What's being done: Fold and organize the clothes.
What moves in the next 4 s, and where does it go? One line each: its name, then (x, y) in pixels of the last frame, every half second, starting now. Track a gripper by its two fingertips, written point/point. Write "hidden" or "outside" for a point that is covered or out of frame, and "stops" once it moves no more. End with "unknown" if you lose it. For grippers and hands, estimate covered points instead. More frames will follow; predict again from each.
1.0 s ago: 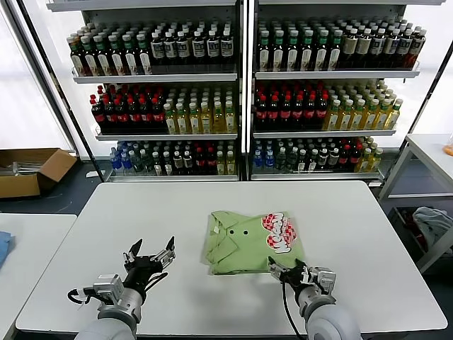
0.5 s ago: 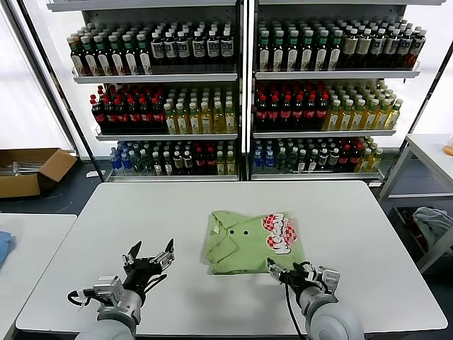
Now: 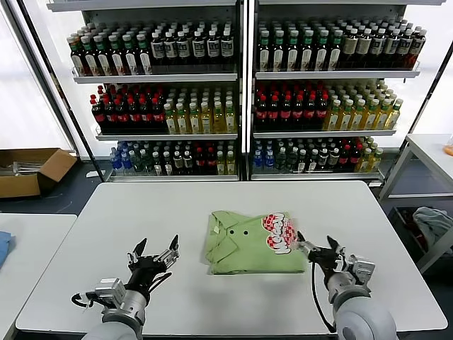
robot's left gripper: (147, 240)/(177, 237) (151, 240)/(180, 237) (149, 242)/(178, 240) (153, 245)/(182, 242) (152, 246)/(181, 243) (149, 245)/(178, 242) (145, 239)/(176, 236) (143, 237)/(174, 234) (136, 235)/(168, 232)
robot's right gripper: (326, 238)/(298, 233) (338, 231)/(308, 228) (304, 212)/(279, 212) (288, 213)/(264, 213) (287, 222)/(264, 221) (294, 217)/(269, 216) (329, 204)/(300, 204) (354, 222)/(323, 220) (359, 227)/(328, 225)

